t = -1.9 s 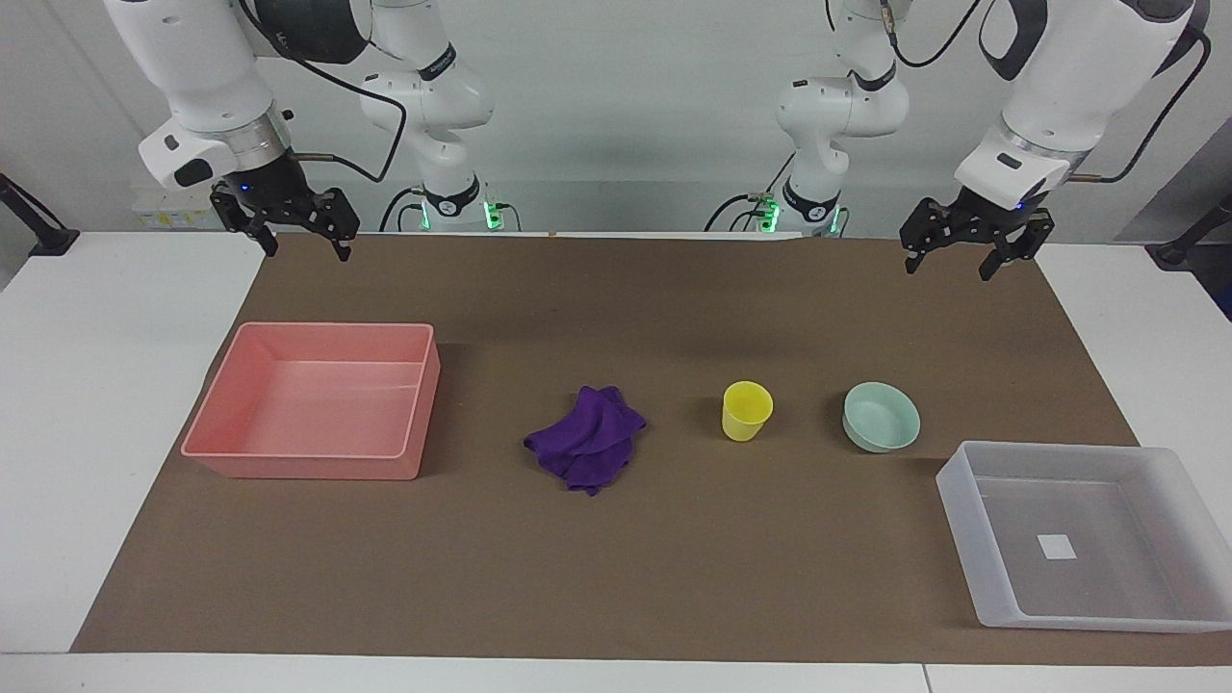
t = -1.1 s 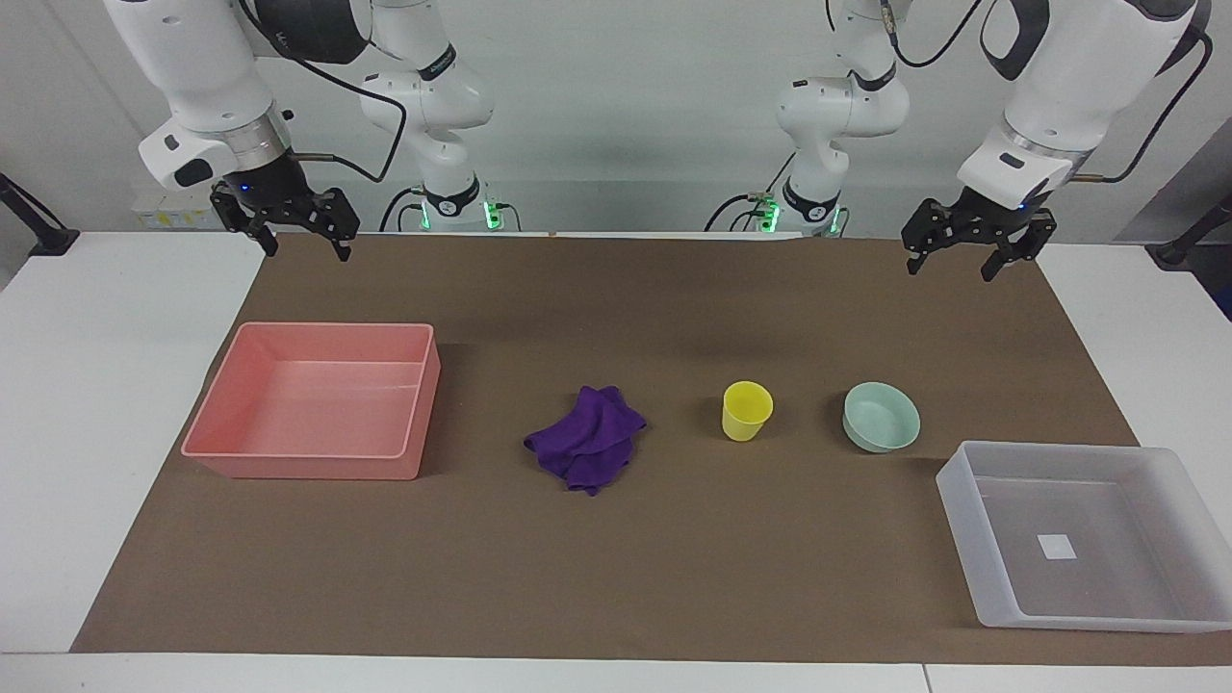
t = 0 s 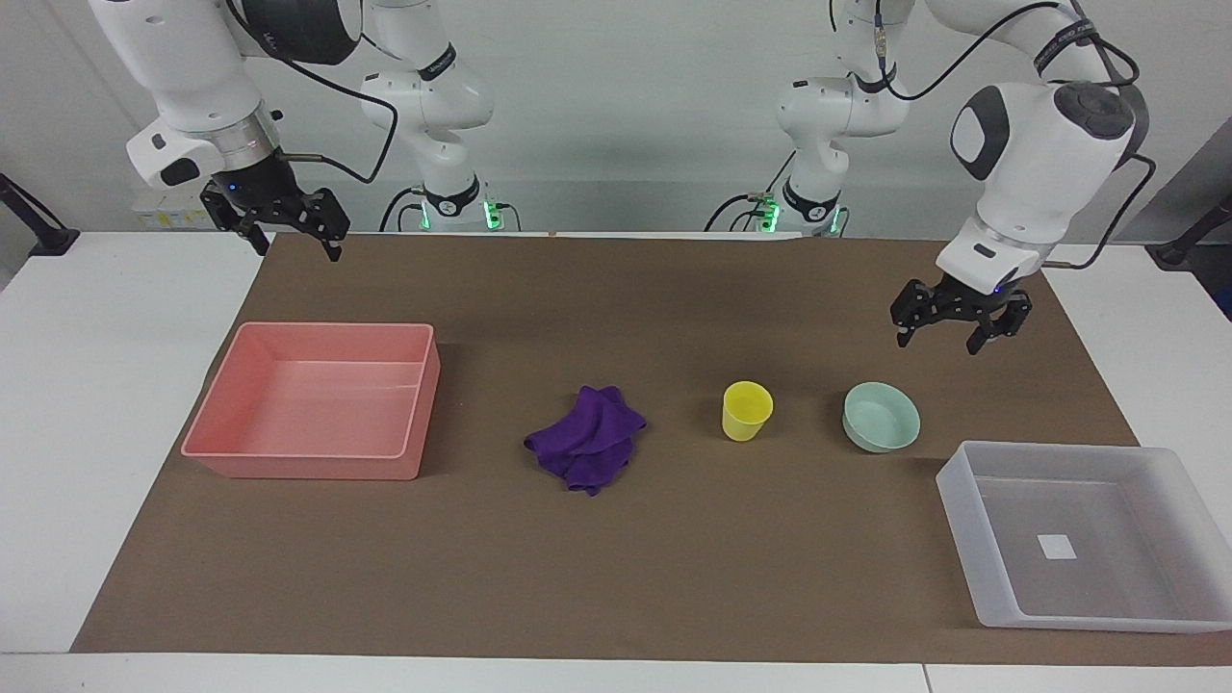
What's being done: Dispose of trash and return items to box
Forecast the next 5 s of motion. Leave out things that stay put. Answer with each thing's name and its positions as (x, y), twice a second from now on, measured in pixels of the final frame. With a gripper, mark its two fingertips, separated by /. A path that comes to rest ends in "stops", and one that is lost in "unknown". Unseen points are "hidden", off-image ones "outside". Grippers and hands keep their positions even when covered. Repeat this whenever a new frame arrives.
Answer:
pale green bowl: (882, 418) (882, 418) (882, 418) (882, 418) (875, 416) (887, 419) (934, 425) (1015, 460) (1075, 515) (1092, 537) (1087, 541)
robot's left gripper: (906, 340)/(971, 347) (893, 380)/(952, 384) (885, 404)/(940, 407) (884, 417)/(934, 418) (899, 421)/(909, 421) (916, 424)/(917, 424) (967, 423)/(969, 423) (1055, 448)/(1057, 448) (1123, 509)/(1125, 508) (1128, 531)/(1129, 531) (1118, 533)/(1119, 532)
robot's right gripper: (267, 249)/(334, 255) (276, 250)/(344, 255) (289, 252)/(357, 255) (359, 280)/(428, 279) (445, 333)/(510, 332) (509, 379)/(567, 378) (556, 416)/(610, 412) (568, 429)/(620, 421) (583, 433)/(604, 429) (588, 427)/(591, 427) (572, 403)/(576, 403)

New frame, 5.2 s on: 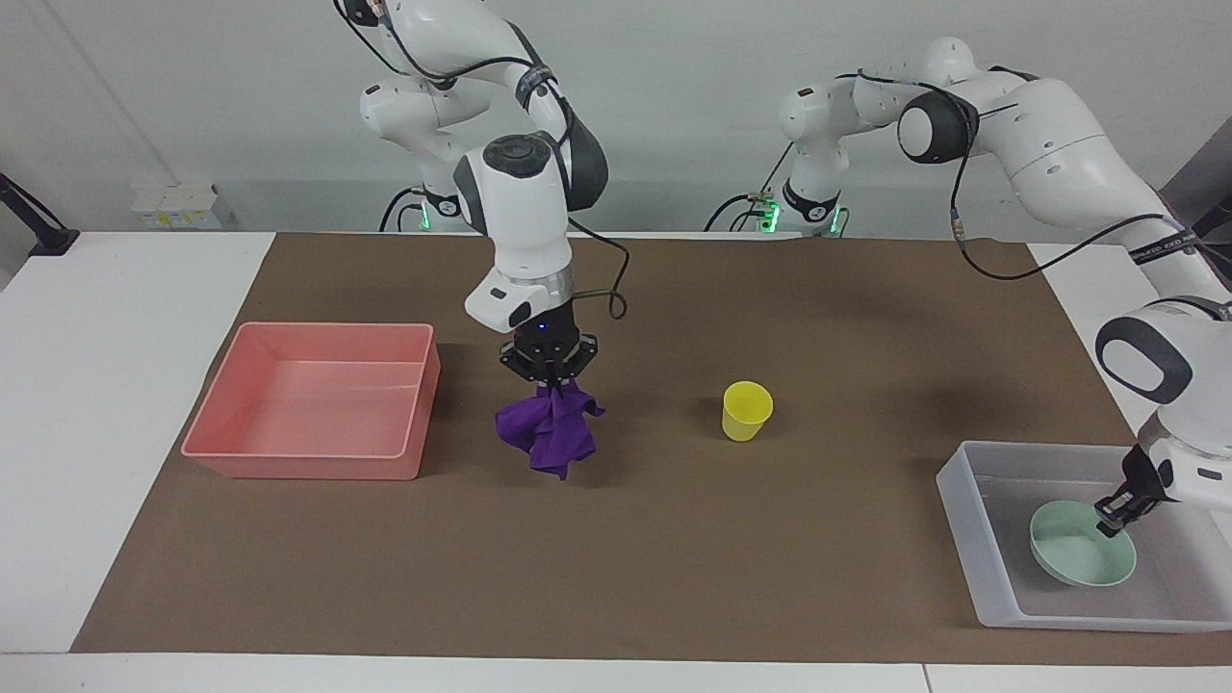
purple cloth: (549, 425) (480, 400) (403, 377) (350, 372) (334, 389) (331, 406) stops
yellow cup: (747, 410) (747, 410) (747, 410) (747, 410) (747, 410) (747, 410) (747, 410) (746, 410) (745, 410) (780, 423) (852, 432)
robot's left gripper: (1111, 533)/(1113, 532) (1107, 534)/(1115, 529) (1097, 538)/(1142, 518) (1036, 460)/(1096, 451) (938, 431)/(1002, 432) (824, 416)/(885, 426) (756, 402)/(813, 411) (747, 405)/(789, 411) (765, 412)/(767, 412) (809, 424)/(811, 424) (905, 431)/(908, 431)
robot's right gripper: (554, 396)/(558, 396) (484, 367)/(489, 367) (408, 343)/(412, 343) (326, 342)/(330, 342) (330, 366)/(334, 366) (331, 381)/(335, 381) (319, 389)/(350, 388) (323, 384)/(382, 383) (330, 348)/(393, 350) (291, 292)/(358, 297) (278, 242)/(348, 248)

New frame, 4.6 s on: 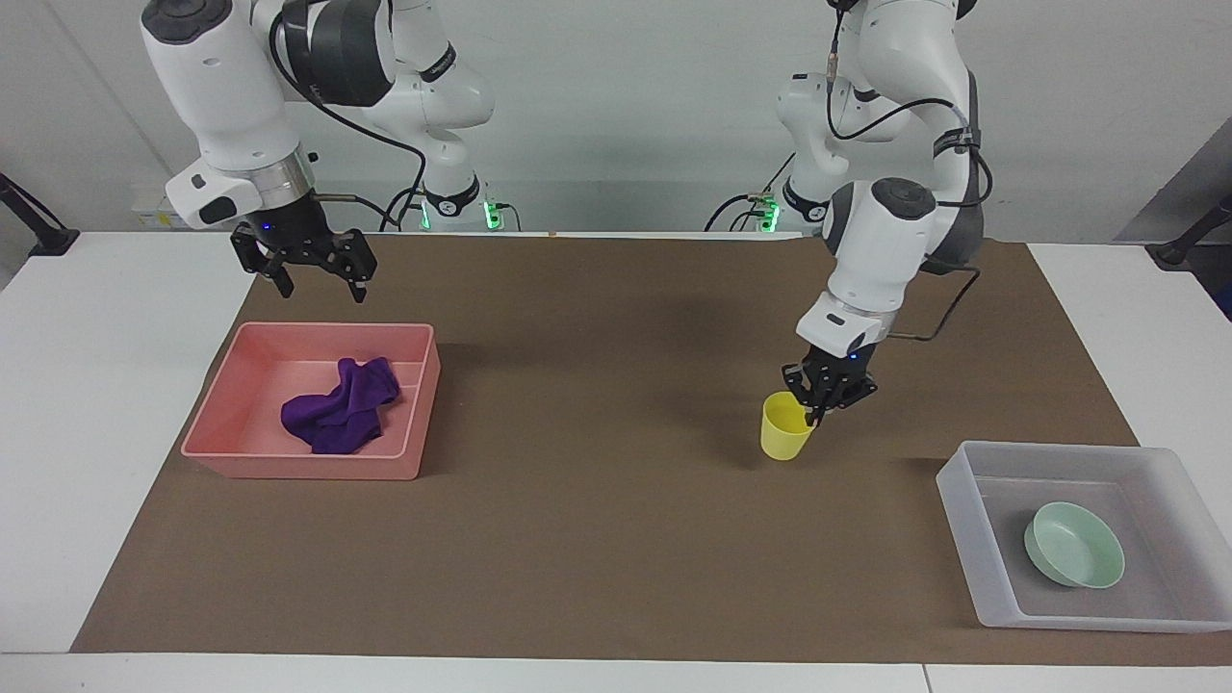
yellow cup: (787, 425) (865, 434) (924, 441) (948, 446) (999, 470) (1060, 495) (1093, 504) (1104, 516) (1094, 525) (1087, 524) (1080, 524)
robot's left gripper: (827, 425)/(829, 425) (918, 431)/(920, 431) (957, 436)/(960, 436) (995, 443)/(997, 443) (1055, 467)/(1057, 467) (1093, 488)/(1095, 487) (1127, 495)/(1128, 495) (1135, 507)/(1137, 506) (1122, 517)/(1123, 517) (1115, 516)/(1116, 516) (1107, 517)/(1109, 516)
robot's right gripper: (287, 282)/(355, 287) (278, 242)/(348, 247) (282, 259)/(350, 265) stops

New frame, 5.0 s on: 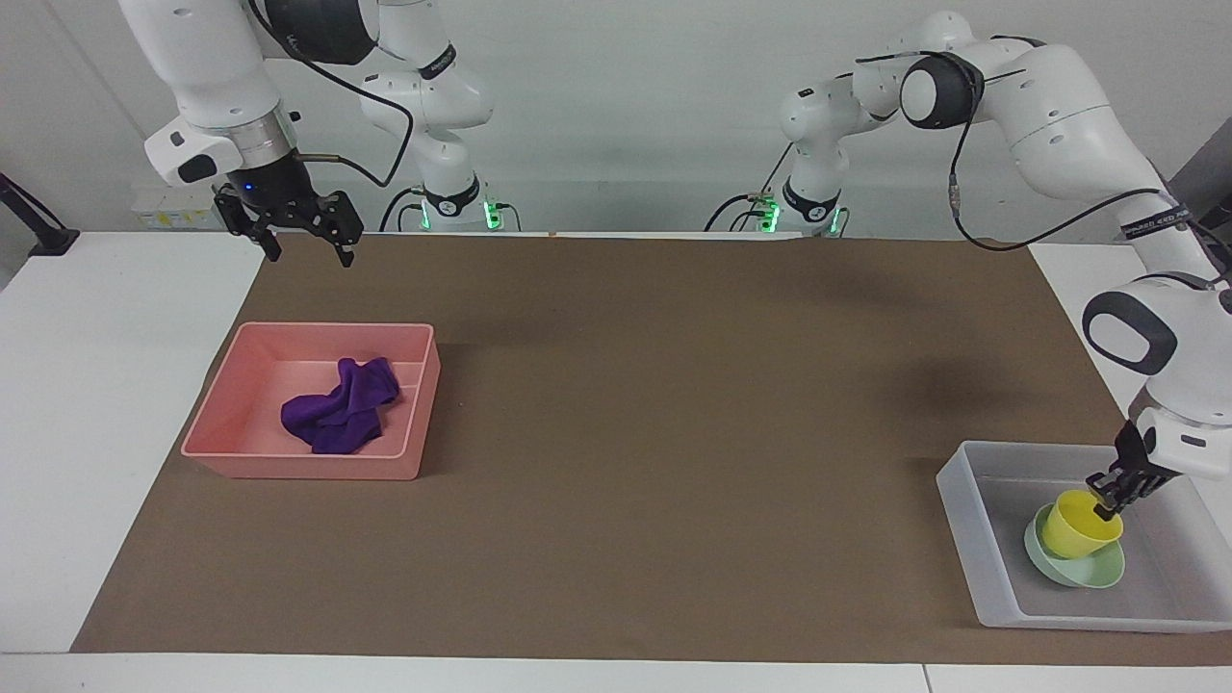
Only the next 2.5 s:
robot's left gripper: (1107, 517)/(1109, 516) (1096, 519)/(1124, 511) (1068, 505)/(1126, 494) (976, 426)/(1043, 426) (936, 330)/(1006, 336) (922, 282)/(990, 290)

